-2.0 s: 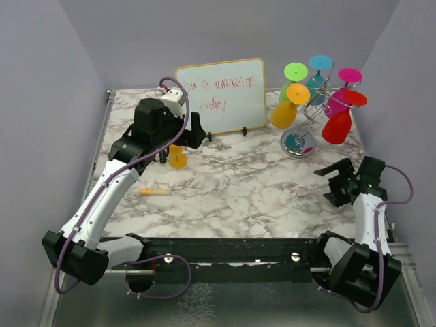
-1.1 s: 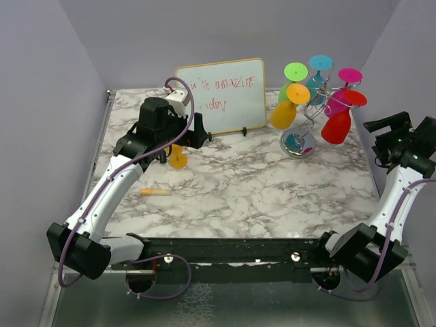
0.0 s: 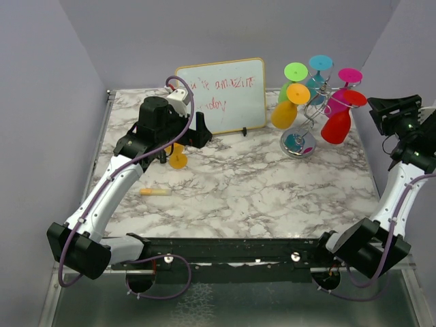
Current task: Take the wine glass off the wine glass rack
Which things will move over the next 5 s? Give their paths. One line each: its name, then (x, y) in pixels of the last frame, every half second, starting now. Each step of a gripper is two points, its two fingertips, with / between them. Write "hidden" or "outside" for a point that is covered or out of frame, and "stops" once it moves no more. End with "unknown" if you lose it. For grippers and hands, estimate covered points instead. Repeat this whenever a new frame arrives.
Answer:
red wine glass: (343, 117) (343, 117) (343, 118) (344, 119) (347, 118) (352, 113) (347, 110) (347, 109) (342, 114) (336, 120) (330, 125)
orange wine glass: (290, 106) (290, 106) (290, 106) (290, 106) (290, 106) (290, 106) (289, 106) (290, 106) (285, 106) (284, 103) (283, 101)
blue wine glass: (318, 80) (318, 80) (318, 80) (318, 80) (318, 80) (318, 80) (317, 80) (317, 80) (319, 82) (323, 85) (328, 89)
pink wine glass: (343, 94) (343, 94) (343, 94) (343, 94) (343, 94) (343, 94) (342, 93) (343, 94) (343, 96) (344, 103) (345, 109)
robot's right gripper: (370, 99)/(372, 110) (362, 97)/(363, 105) (362, 95)/(362, 101) (359, 98)/(359, 100) (361, 96)/(361, 100) (364, 95)/(364, 97) (362, 95)/(362, 96) (363, 94)/(363, 94) (358, 99)/(358, 99) (355, 101)/(355, 102) (348, 109)/(348, 110)

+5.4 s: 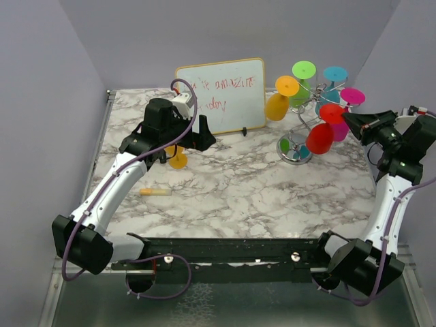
red wine glass: (325, 129) (322, 130) (319, 133) (317, 135) (315, 130) (318, 128) (322, 127) (324, 127) (328, 131) (325, 139) (310, 147)
robot's right gripper: (343, 114)/(343, 115) (339, 115)/(339, 116) (337, 119)/(337, 119) (337, 120)/(337, 120) (337, 115)/(337, 115) (341, 110)/(341, 110) (344, 109)/(344, 109) (343, 111)/(343, 111) (349, 114)/(349, 114) (346, 124)/(346, 124) (321, 136)/(321, 136)

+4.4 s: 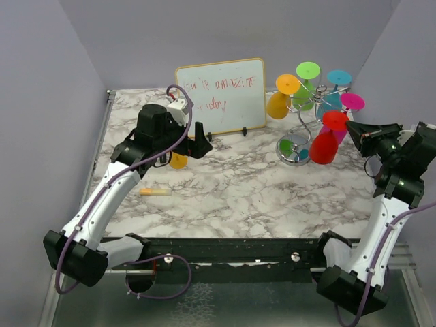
red wine glass: (328, 138) (313, 144) (296, 161) (280, 172) (273, 177) (269, 178) (270, 177) (268, 177) (262, 176) (258, 174) (255, 174)
robot's left gripper: (191, 139)/(211, 147) (195, 140)/(215, 146) (213, 138)/(226, 141) (226, 150)/(239, 150) (233, 156)/(246, 155) (233, 157)/(246, 158) (237, 155)/(247, 159) (239, 161)/(246, 166) (241, 164)/(243, 166) (242, 163)/(245, 170) (252, 172)/(253, 174)
robot's right gripper: (348, 123)/(348, 123) (328, 130)/(328, 130) (308, 149)/(308, 149) (289, 160)/(289, 160) (279, 164)/(279, 164) (275, 165)/(276, 165) (279, 165)/(279, 165) (276, 165)/(277, 165) (267, 166)/(267, 166) (264, 164)/(264, 164) (262, 164)/(262, 164)

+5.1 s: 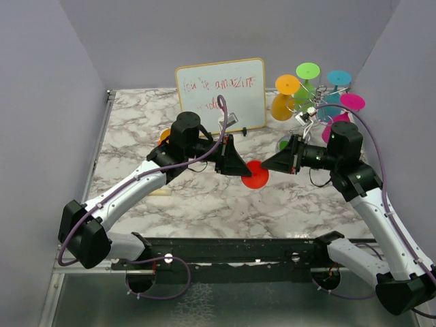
red wine glass: (255, 174) (254, 170) (247, 167) (236, 157) (228, 149) (224, 146) (221, 143) (225, 145) (229, 149) (232, 155) (232, 155)
robot's left gripper: (252, 173)/(252, 173) (251, 175)/(251, 175) (245, 173)/(245, 173) (235, 167)/(235, 167) (228, 166)/(228, 166) (227, 166)/(227, 166) (225, 162)/(227, 169) (208, 134)/(224, 156) (211, 119)/(223, 138) (218, 129)/(225, 146) (233, 137)/(234, 142)
robot's right gripper: (262, 163)/(262, 163) (262, 164)/(264, 162) (267, 161)/(272, 154) (242, 167)/(249, 153) (235, 170)/(237, 157) (233, 166)/(233, 164) (233, 165)/(232, 164) (239, 170)/(239, 170) (243, 174)/(243, 173) (245, 180)/(245, 180) (247, 180)/(247, 180)

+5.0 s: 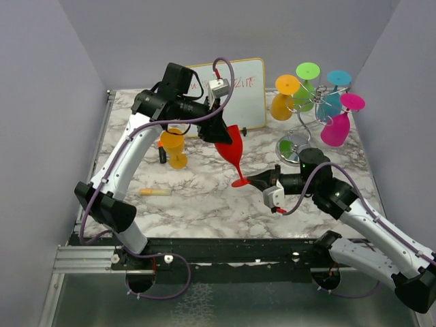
red wine glass: (232, 155) (235, 155) (224, 151) (214, 151) (206, 145) (201, 147) (197, 148) stops
orange wine glass: (285, 97) (283, 97) (285, 97) (285, 97) (285, 97) (284, 97) (284, 97) (285, 97) (284, 97) (284, 93) (285, 89)
robot's left gripper: (231, 135)/(233, 141) (235, 149)/(235, 149) (229, 147)/(229, 147) (222, 150)/(222, 150) (217, 138)/(217, 138) (213, 145)/(213, 145) (206, 143)/(212, 147) (201, 132)/(220, 145) (201, 124)/(221, 137) stops
robot's right gripper: (247, 180)/(247, 180) (249, 185)/(248, 181) (253, 194)/(252, 187) (257, 174)/(268, 164) (272, 179)/(285, 188) (278, 181)/(294, 195) (289, 175)/(298, 191) (298, 161)/(301, 173) (292, 158)/(294, 167) (278, 154)/(279, 162) (273, 145)/(275, 154)

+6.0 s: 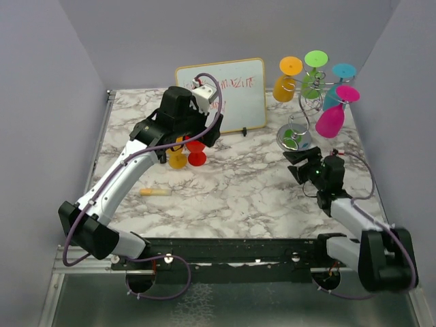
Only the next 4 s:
robot's right gripper: (285, 152)/(289, 165) (323, 144)/(334, 161) (361, 101)/(379, 119) (364, 94)/(368, 109) (359, 92)/(360, 100) (358, 95)/(358, 97) (354, 100)/(354, 100) (354, 97)/(354, 98) (360, 94)/(360, 105)

